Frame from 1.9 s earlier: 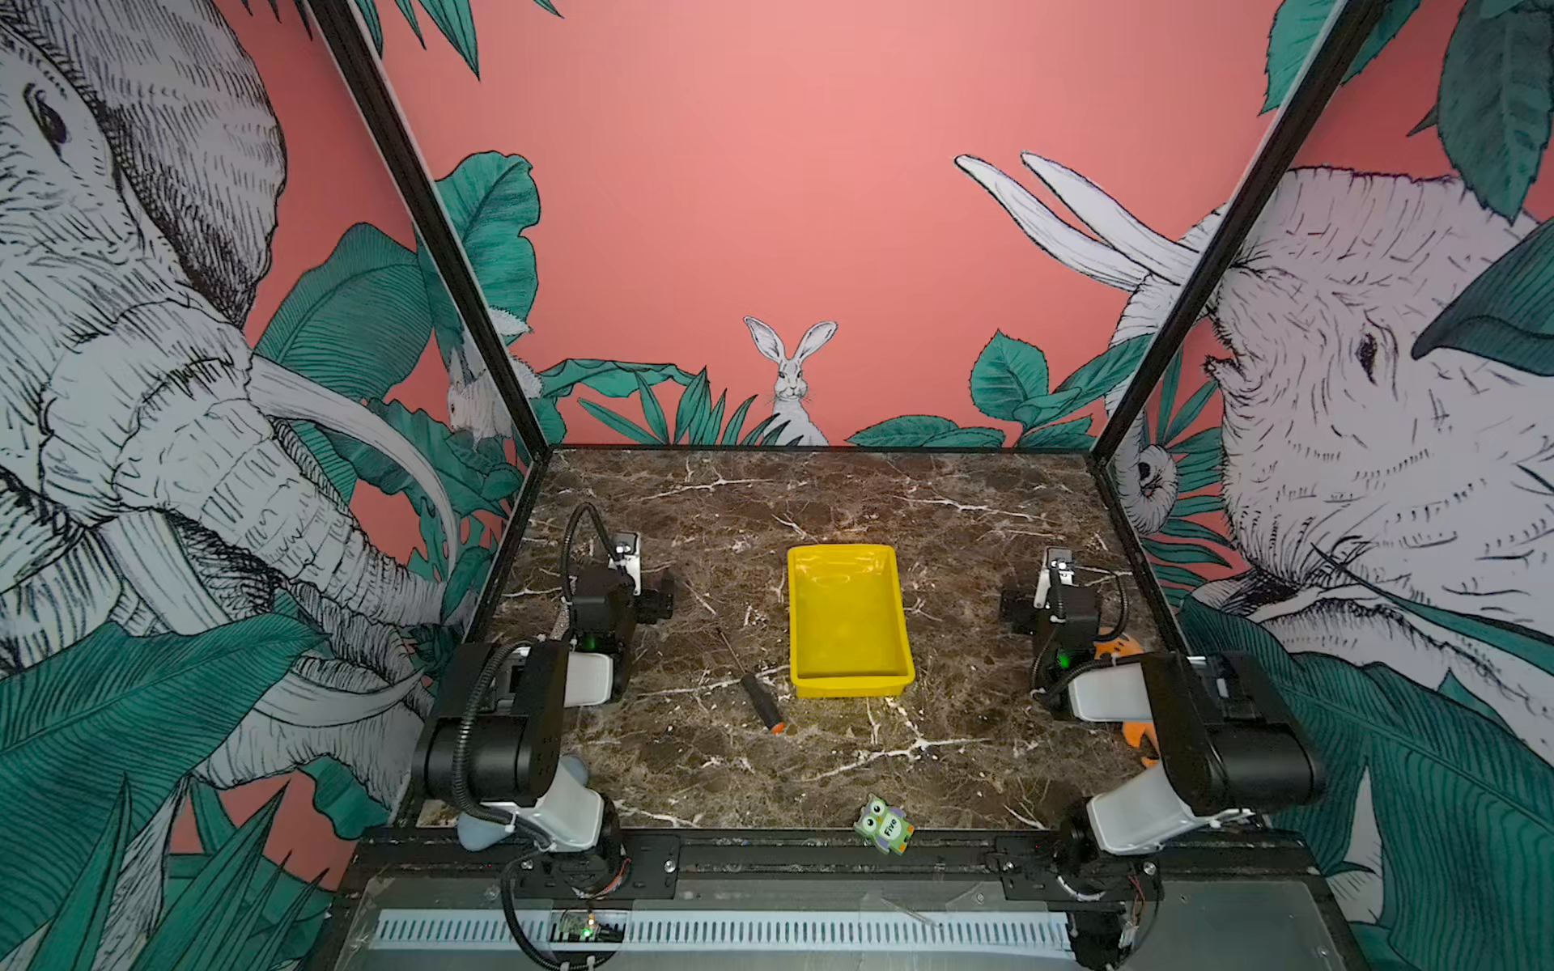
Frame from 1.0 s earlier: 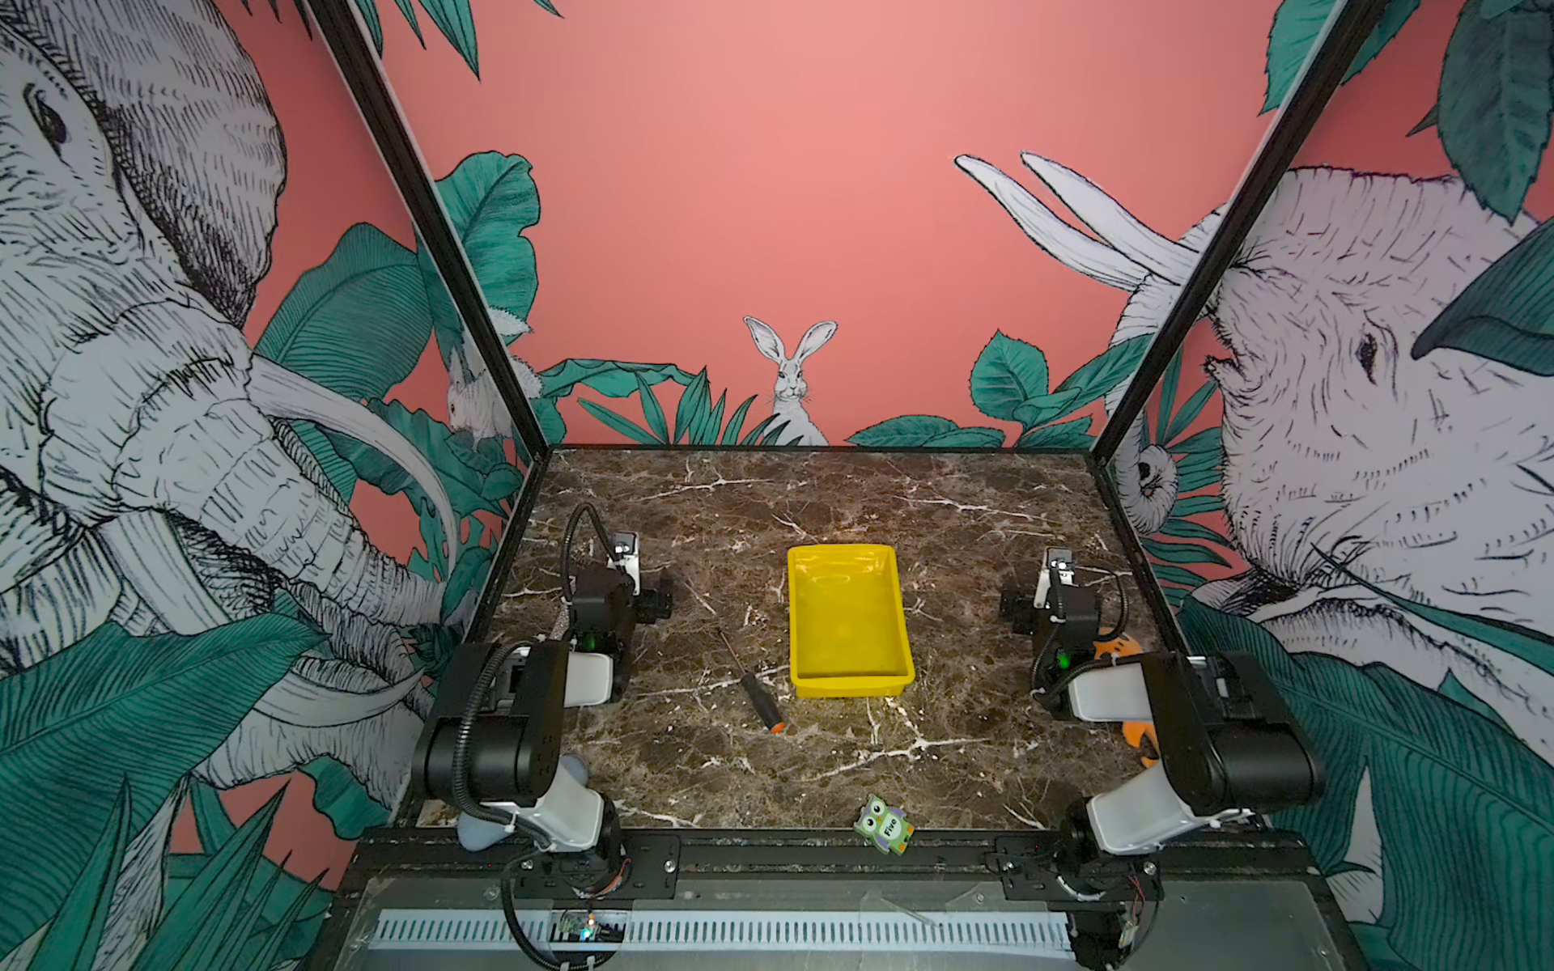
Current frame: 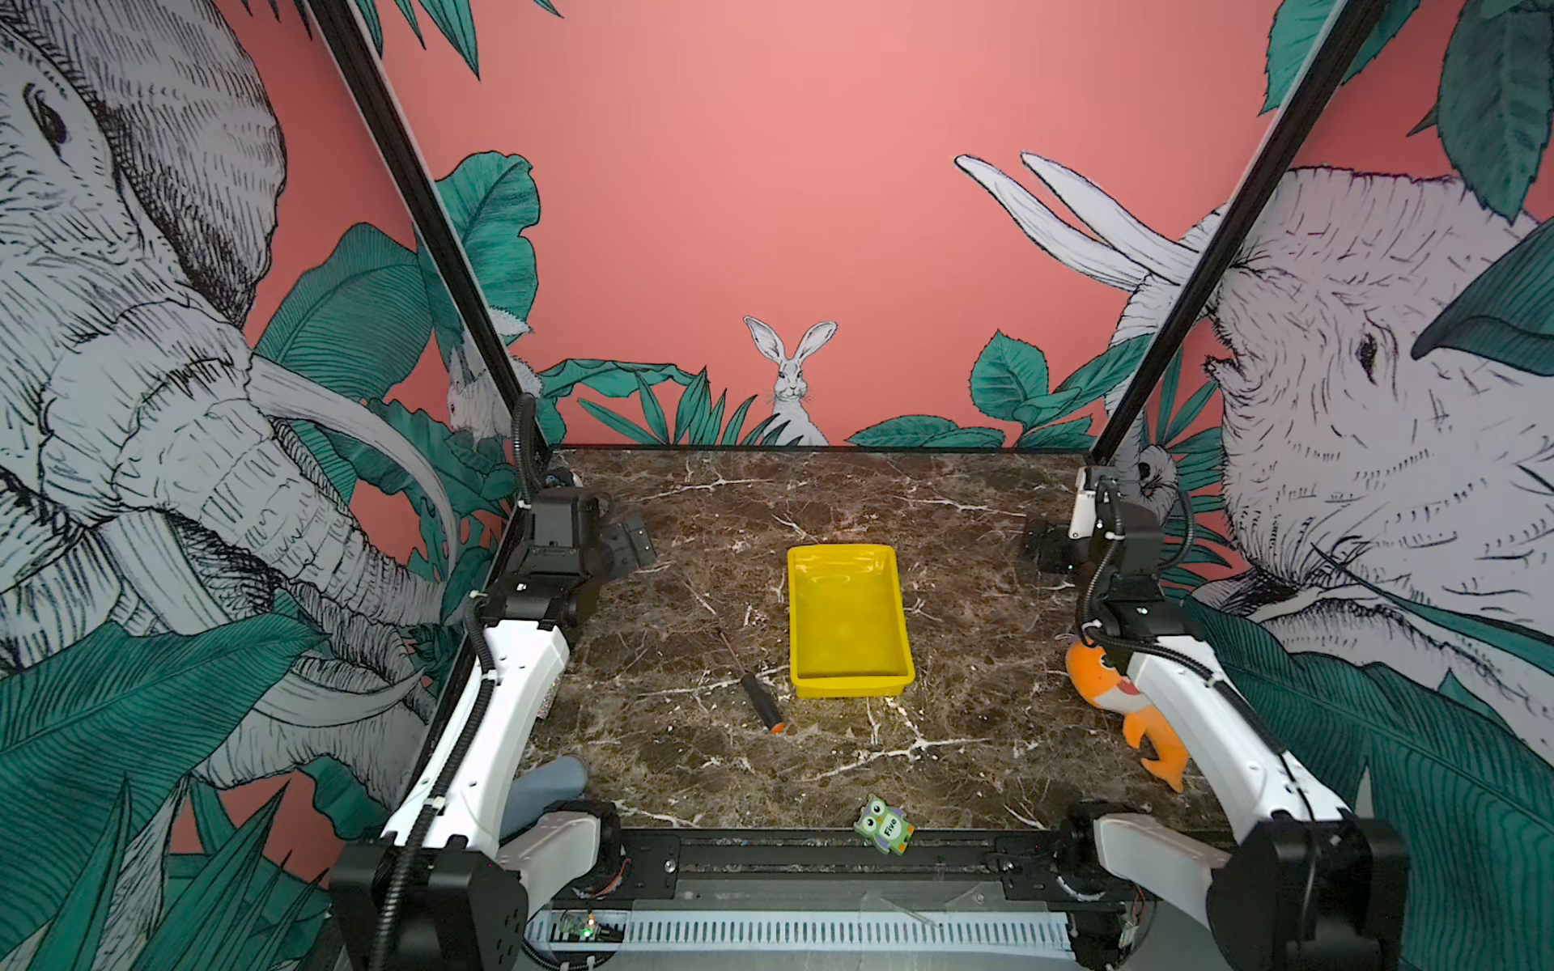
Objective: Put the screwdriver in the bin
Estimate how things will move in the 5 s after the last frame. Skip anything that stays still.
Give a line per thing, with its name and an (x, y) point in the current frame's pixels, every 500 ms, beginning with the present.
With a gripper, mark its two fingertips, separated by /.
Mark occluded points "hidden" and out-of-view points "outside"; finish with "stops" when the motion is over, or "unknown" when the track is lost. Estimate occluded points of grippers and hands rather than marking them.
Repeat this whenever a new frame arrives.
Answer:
black and orange screwdriver: (750, 680) (750, 680) (750, 680) (750, 680) (750, 680) (750, 680) (743, 682) (738, 685) (736, 674) (741, 638) (787, 583)
left gripper: (636, 517)/(656, 558) (694, 638)/(724, 621) (682, 691)/(760, 654) (697, 709)/(775, 678) (711, 717)/(779, 696) (719, 721)/(782, 702) (731, 721)/(770, 709) (743, 716)/(762, 706) (741, 708)/(760, 698) (741, 668)/(760, 663) (787, 614)/(806, 612)
right gripper: (1027, 524)/(1030, 561) (1005, 573)/(1008, 612) (1001, 587)/(1004, 626) stops

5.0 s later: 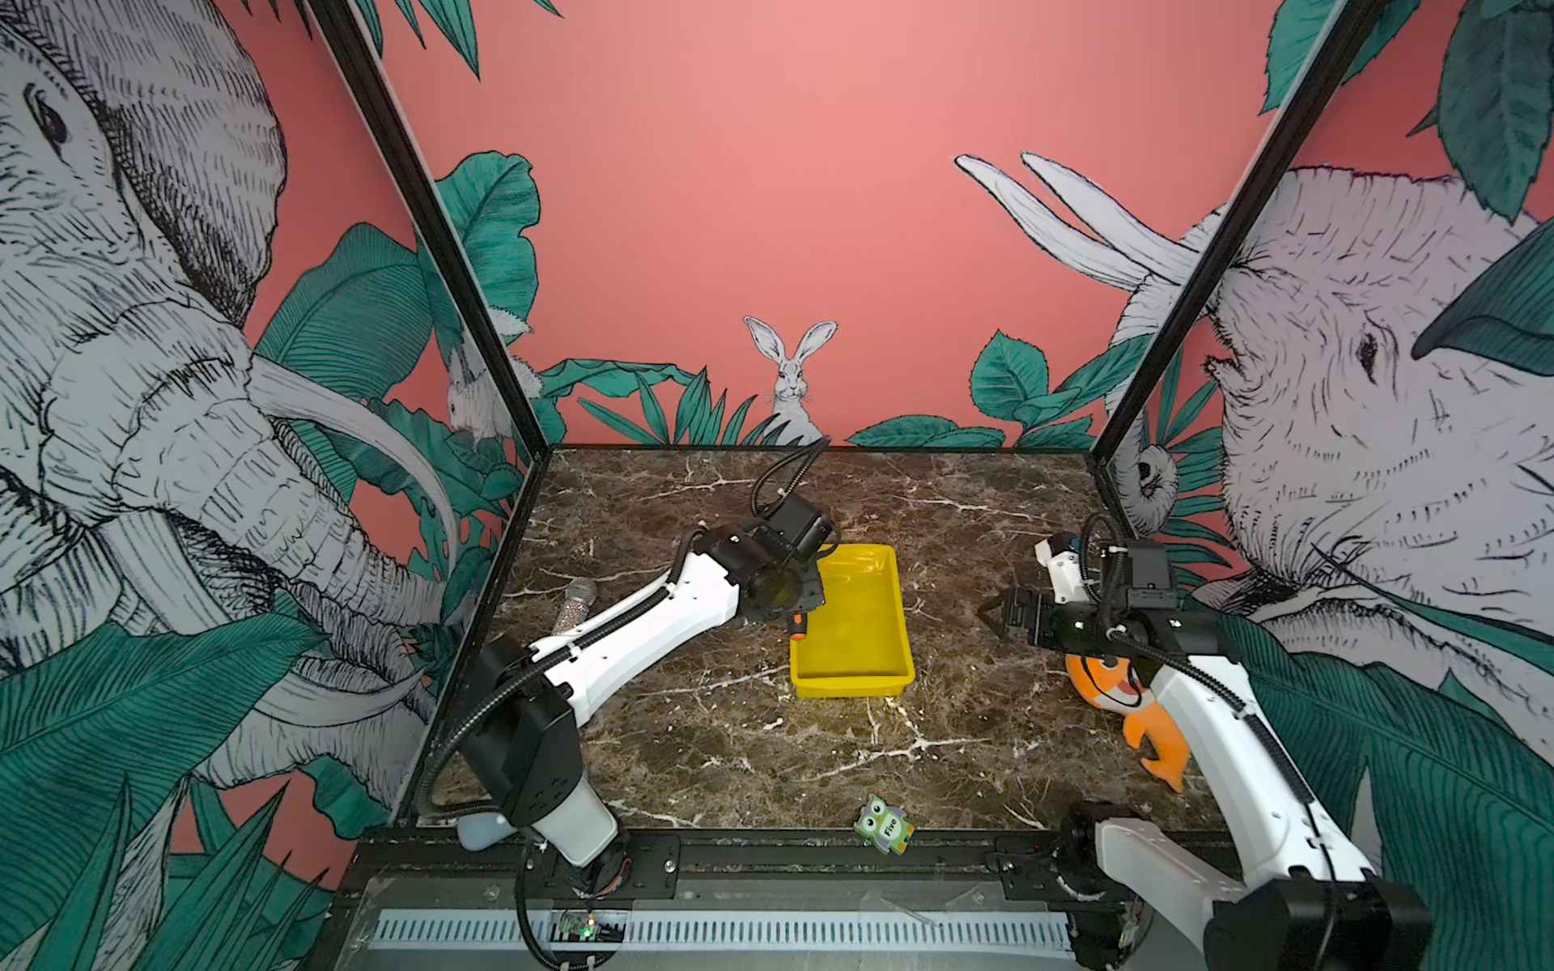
black and orange screwdriver: (787, 583) (818, 602) (829, 605) (839, 610) (846, 619) (856, 622) (871, 624) stops
left gripper: (787, 614)/(806, 612) (813, 634)/(833, 631) (825, 634)/(844, 633) (833, 636)/(853, 636) (834, 643)/(858, 643) (821, 638)/(873, 637) (810, 613)/(893, 613) (800, 516)/(812, 546) (753, 498)/(748, 543) (710, 525)/(708, 567) (671, 556)/(671, 595)
right gripper: (1003, 595)/(1005, 634) (1008, 597)/(1010, 638) (1000, 615)/(1002, 643) (994, 630)/(997, 650) (991, 638)/(993, 658) (992, 638)/(995, 658) (997, 623)/(999, 646) (1015, 581)/(1017, 618) (1019, 558)/(1022, 599) (1014, 568)/(1015, 607) (1008, 583)/(1008, 619)

